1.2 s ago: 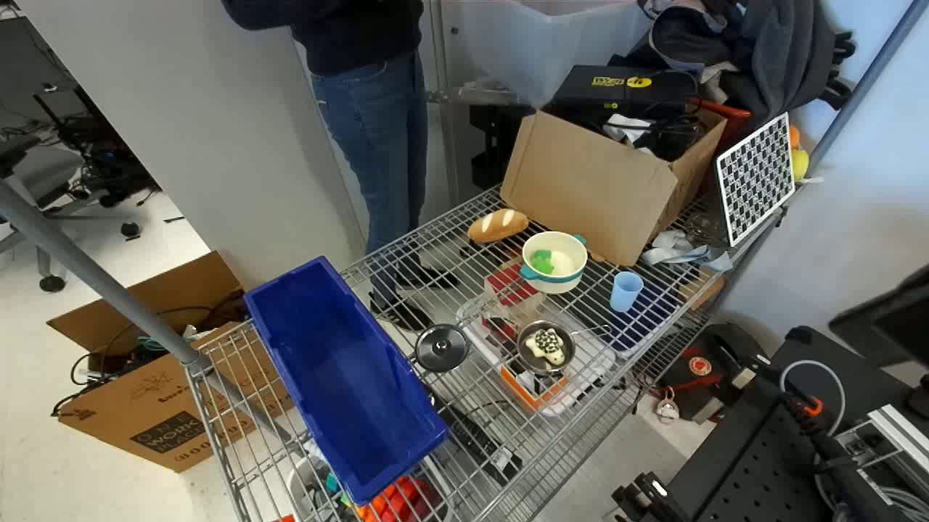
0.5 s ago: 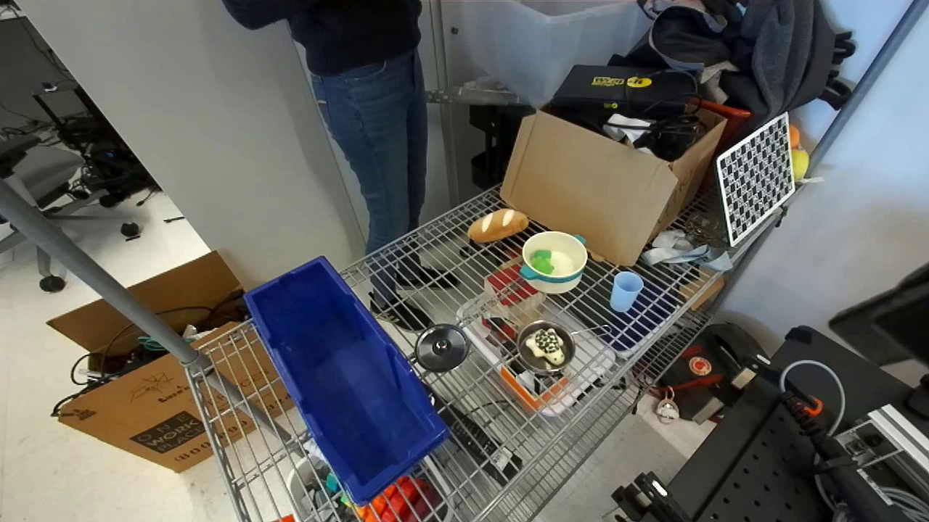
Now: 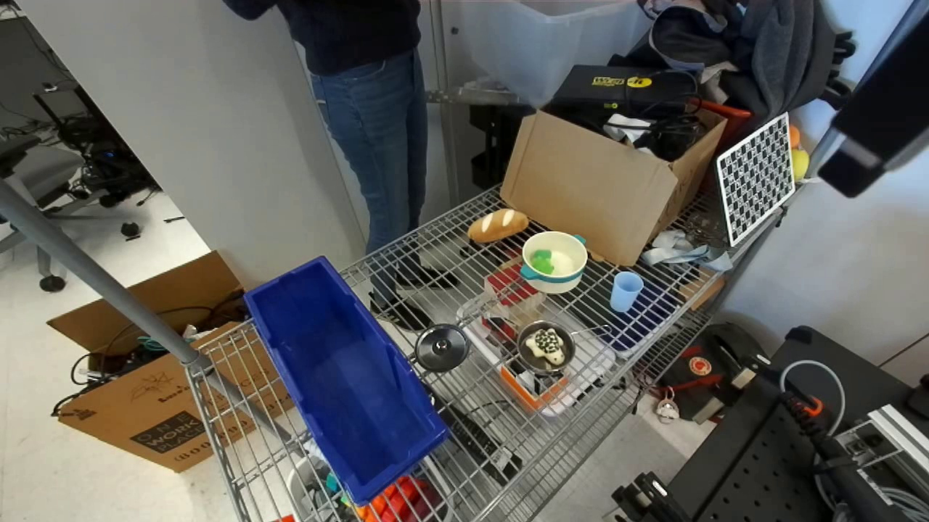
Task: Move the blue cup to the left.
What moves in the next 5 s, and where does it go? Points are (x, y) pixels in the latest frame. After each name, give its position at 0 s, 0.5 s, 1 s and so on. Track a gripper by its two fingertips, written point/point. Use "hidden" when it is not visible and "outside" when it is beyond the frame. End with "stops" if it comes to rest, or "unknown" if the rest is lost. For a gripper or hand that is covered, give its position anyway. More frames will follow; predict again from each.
light blue cup: (626, 291) (626, 291) (626, 291) (626, 291) (626, 291) (626, 291) (626, 291) (626, 291) (626, 290) (620, 288) (592, 300)
gripper: outside/(846, 175) (779, 142)/(692, 166) (662, 197)/(595, 193) (635, 232)/(577, 226) (645, 246)/(590, 242) (655, 262)/(602, 261) (644, 284)/(593, 285) (630, 278)/(581, 279) (626, 280)/(590, 281) (612, 284)/(604, 284) (589, 284)/(587, 285)

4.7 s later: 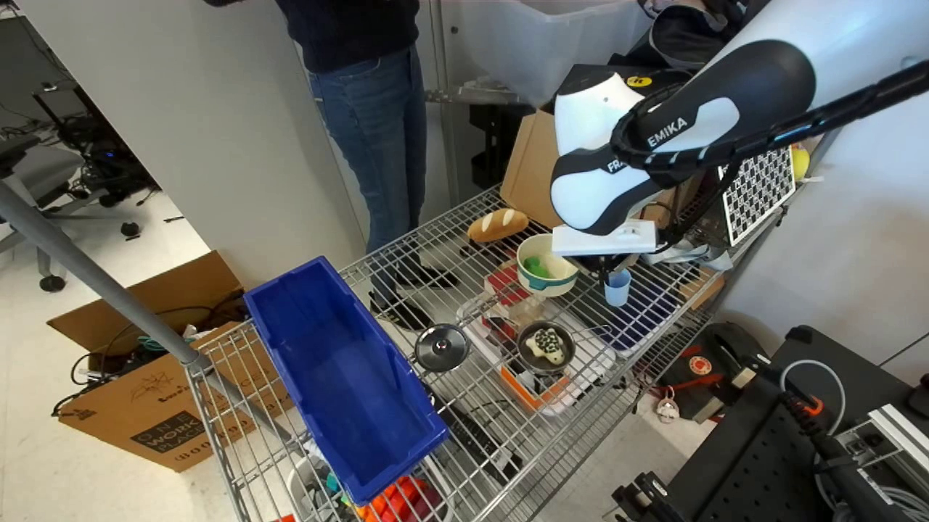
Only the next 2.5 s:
light blue cup: (617, 287) (580, 306) (522, 380) (518, 398) (533, 395) (547, 391)
gripper: (608, 282)/(606, 282) (571, 297)/(569, 297) (497, 383)/(495, 383) (504, 381)/(502, 381) (522, 379)/(520, 380) (536, 386)/(534, 387)

